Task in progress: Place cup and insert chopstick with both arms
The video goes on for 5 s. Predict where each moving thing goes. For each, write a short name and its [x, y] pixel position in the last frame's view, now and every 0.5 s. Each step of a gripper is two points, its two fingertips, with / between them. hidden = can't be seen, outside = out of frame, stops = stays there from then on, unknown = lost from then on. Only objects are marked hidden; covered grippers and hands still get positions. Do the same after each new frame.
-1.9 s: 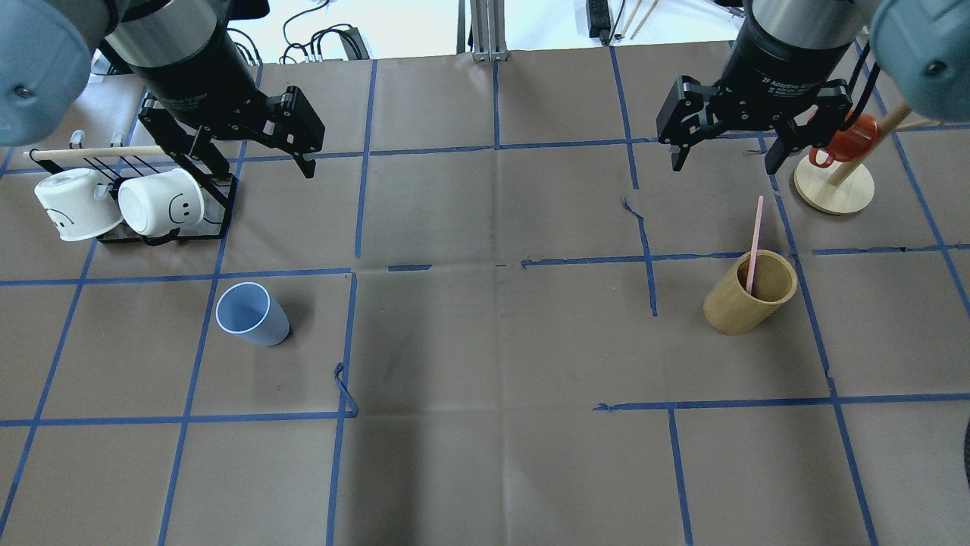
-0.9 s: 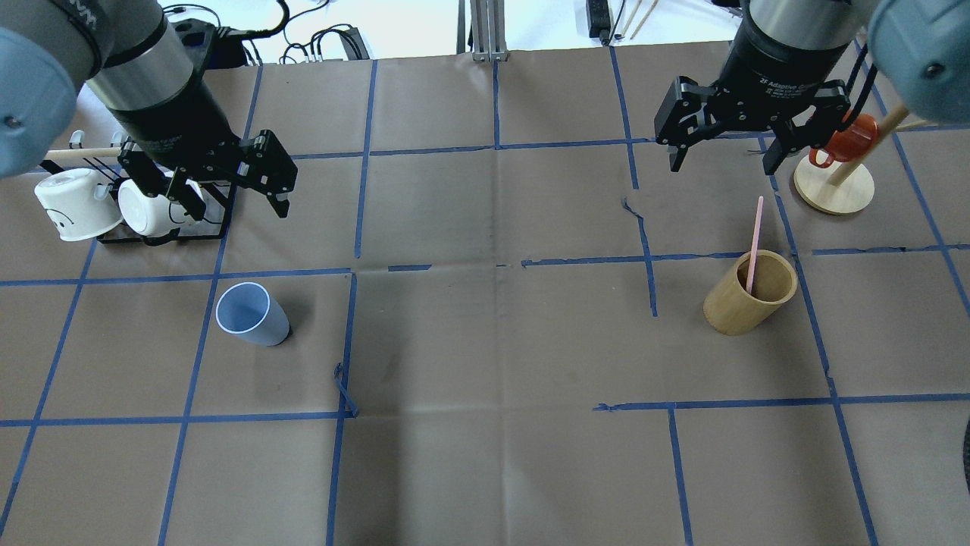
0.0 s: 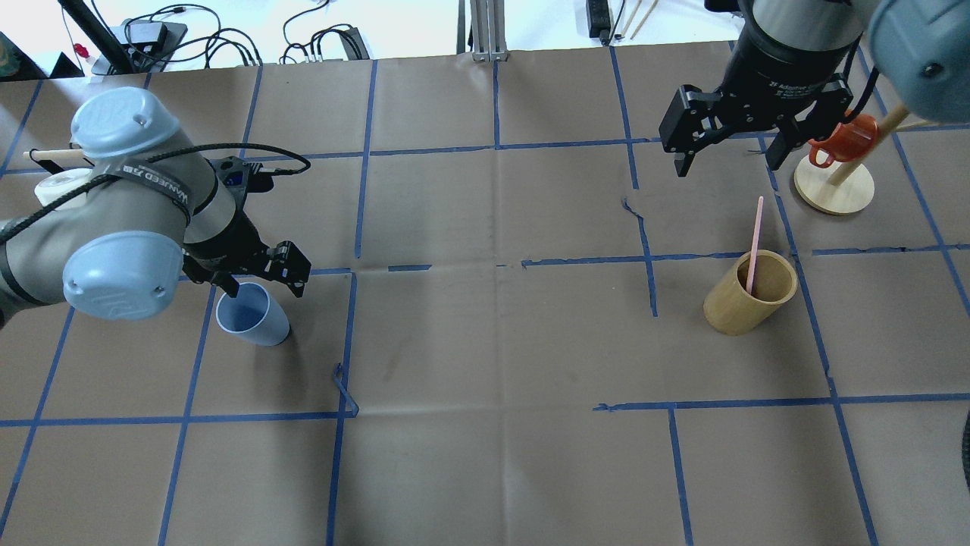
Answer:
light blue cup: [253, 314] [253, 314] [256, 314] [270, 305] [327, 280] [415, 253] [472, 246] [488, 251] [496, 253] stops
pink chopstick: [753, 255] [753, 255] [753, 255] [753, 255] [753, 255] [753, 255] [753, 255] [756, 248] [761, 224] [759, 190] [738, 177]
robot's left gripper: [237, 289]/[297, 288] [255, 311]/[308, 311] [276, 315]/[293, 315] [283, 299]/[286, 299] [340, 273]/[343, 272] [444, 237]/[447, 236] [489, 237]/[492, 237] [506, 245]/[509, 244] [502, 249]/[523, 245] [474, 226]/[530, 218] [354, 189]/[426, 189]
robot's right gripper: [684, 170]/[767, 164] [748, 181]/[823, 161] [786, 204]/[850, 183] [752, 208]/[813, 193] [736, 228]/[796, 216] [733, 222]/[789, 210] [739, 218]/[767, 212] [752, 206]/[757, 205] [767, 157]/[771, 156] [769, 116]/[774, 115] [755, 101]/[760, 101]

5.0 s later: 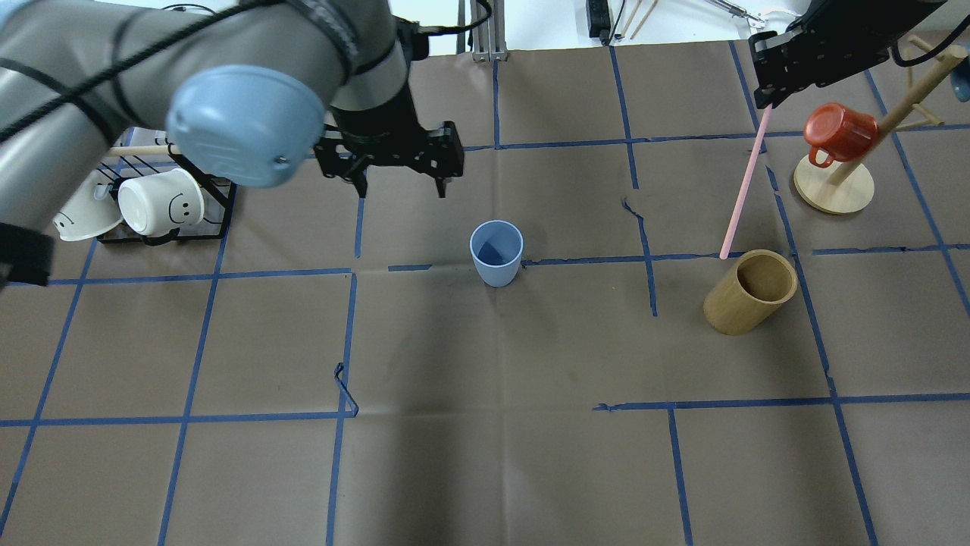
pink chopstick: [746, 179] [651, 151] [575, 138] [544, 163] [514, 189] [498, 205] [493, 214] stops
robot's left gripper: [367, 191]/[438, 191] [253, 177]/[329, 179] [225, 171]/[300, 169] [214, 179]/[292, 172] [222, 181]/[300, 175] [224, 187]/[303, 181] stops
robot's right gripper: [758, 101]/[763, 101] [685, 74]/[691, 74] [553, 64]/[558, 65] [507, 103]/[511, 103] [505, 125]/[510, 125] [505, 147]/[509, 147] [491, 154]/[515, 156] [504, 119]/[569, 127] [605, 113]/[686, 112] [668, 166]/[753, 162] [671, 174]/[755, 172]

